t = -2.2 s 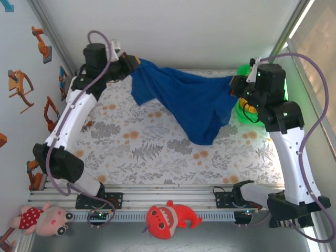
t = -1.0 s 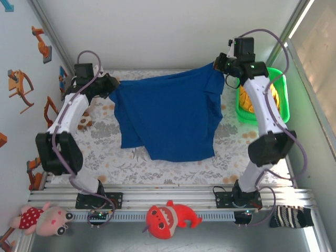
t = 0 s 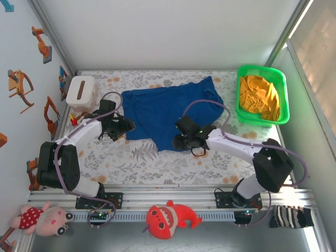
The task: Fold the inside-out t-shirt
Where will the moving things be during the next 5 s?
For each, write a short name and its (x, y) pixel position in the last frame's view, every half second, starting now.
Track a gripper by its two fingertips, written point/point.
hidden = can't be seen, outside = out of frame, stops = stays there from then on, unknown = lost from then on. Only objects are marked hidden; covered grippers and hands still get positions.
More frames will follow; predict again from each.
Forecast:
blue t-shirt: (171, 113) (172, 112) (173, 111) (172, 112) (170, 113) (171, 118) (171, 118) (170, 118) (166, 112) (166, 104) (172, 118)
robot's left gripper: (123, 134)/(132, 129) (125, 139)/(133, 135) (131, 135)/(131, 135) (113, 107)/(113, 107) (103, 93)/(103, 93) (101, 119)/(101, 119) (100, 120)/(100, 120) (99, 120)/(99, 120) (92, 94)/(92, 94) (92, 87)/(92, 87) (110, 142)/(116, 134)
robot's right gripper: (177, 143)/(185, 142) (157, 148)/(168, 145) (175, 144)/(175, 144) (206, 107)/(206, 107) (216, 94)/(216, 94) (208, 138)/(217, 140) (197, 139)/(206, 142) (196, 141)/(196, 141) (228, 70)/(228, 70) (238, 84)/(238, 84) (228, 141)/(228, 141)

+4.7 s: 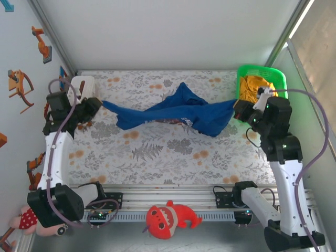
blue t-shirt: (174, 112) (172, 122) stops
robot's left gripper: (100, 104)/(101, 102) (109, 138)/(115, 130) (111, 123)/(119, 117) (117, 126)/(124, 121) (119, 127)/(124, 124) (118, 129)/(124, 126) (117, 124)/(122, 121) (121, 127)/(126, 124) (120, 129)/(125, 126) (118, 129)/(124, 125) (121, 129)/(128, 126)
robot's right gripper: (236, 102)/(236, 102) (228, 146)/(228, 146) (227, 144)/(227, 144) (227, 143)/(227, 143) (228, 143)/(228, 143) (228, 142)/(228, 142) stops

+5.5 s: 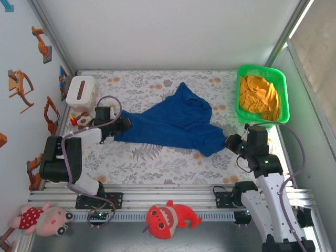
blue t-shirt: (172, 123) (172, 123) (172, 123) (172, 123) (172, 123) (172, 123) (172, 123) (170, 118) (169, 102) (169, 127) (169, 127)
robot's left gripper: (126, 126)/(129, 124) (117, 123)/(125, 119) (119, 114)/(126, 110) (124, 117)/(130, 114) (117, 123)/(123, 120) (121, 129)/(126, 126) (124, 125)/(124, 125) (117, 109)/(117, 109) (90, 88)/(90, 88) (121, 131)/(128, 125) (114, 132)/(123, 126)
robot's right gripper: (228, 139)/(228, 139) (229, 138)/(229, 138) (229, 137)/(229, 137) (229, 137)/(229, 137) (229, 137)/(229, 137) (229, 137)/(229, 137) (229, 137)/(229, 137) (231, 127)/(231, 127) (248, 81)/(248, 81) (234, 122)/(234, 122) (234, 124)/(234, 124)

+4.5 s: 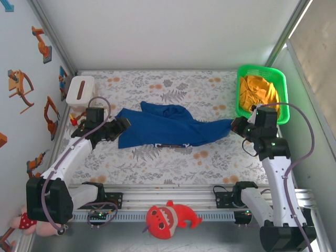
blue t-shirt: (169, 127) (169, 127) (169, 127) (169, 127) (169, 127) (169, 127) (169, 127) (169, 127) (169, 126) (165, 102) (161, 94)
robot's left gripper: (121, 130)/(128, 125) (114, 132)/(123, 126) (119, 127)/(128, 122) (120, 132)/(129, 127) (122, 129)/(130, 125) (122, 128)/(130, 124) (123, 131)/(131, 127) (124, 131)/(126, 130) (122, 127)/(122, 127) (91, 67)/(91, 67) (64, 48)/(64, 48)
robot's right gripper: (234, 122)/(234, 122) (234, 124)/(234, 124) (234, 124)/(234, 124) (234, 124)/(234, 124) (234, 124)/(234, 124) (234, 124)/(234, 124) (234, 124)/(234, 124) (234, 124)/(234, 124) (234, 124)/(234, 124) (251, 74)/(251, 74) (283, 54)/(283, 54)

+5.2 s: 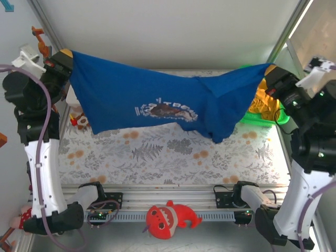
blue t-shirt: (161, 99) (163, 96) (171, 50) (165, 98) (165, 108) (165, 111) (165, 109) (163, 108) stops
robot's left gripper: (70, 51)/(70, 51) (100, 67)/(100, 67) (80, 19)/(80, 19) (109, 123)/(109, 123) (109, 135)/(109, 135) (108, 139)/(108, 139) (108, 136)/(108, 136) (107, 131)/(107, 131) (102, 128)/(108, 119) (111, 126)/(119, 117) (116, 135)/(123, 126)
robot's right gripper: (269, 66)/(269, 66) (241, 57)/(241, 57) (264, 22)/(264, 22) (227, 133)/(227, 133) (229, 150)/(229, 150) (232, 145)/(232, 145) (232, 129)/(232, 129) (224, 110)/(224, 110) (215, 94)/(219, 98) (201, 113)/(206, 116) (197, 122)/(203, 125)

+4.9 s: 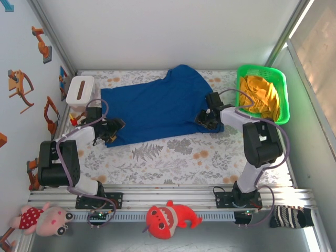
blue t-shirt: (162, 108) (161, 107) (160, 107) (160, 107) (160, 107) (162, 107) (169, 111) (173, 123) (171, 127) stops
robot's left gripper: (116, 135)/(123, 126) (116, 135)/(123, 126) (116, 135)/(123, 126) (105, 135)/(114, 124) (109, 148)/(116, 137) (113, 142)/(113, 142) (111, 134)/(111, 134) (107, 146)/(107, 146) (91, 139)/(101, 127) (98, 109)/(108, 100) (107, 100)/(118, 93)
robot's right gripper: (198, 122)/(203, 125) (198, 117)/(198, 117) (185, 94)/(190, 97) (209, 119)/(217, 123) (210, 126)/(217, 130) (215, 125)/(215, 125) (226, 141)/(226, 141) (229, 160)/(229, 160) (229, 143)/(235, 149) (225, 103)/(231, 108) (212, 77)/(218, 81)

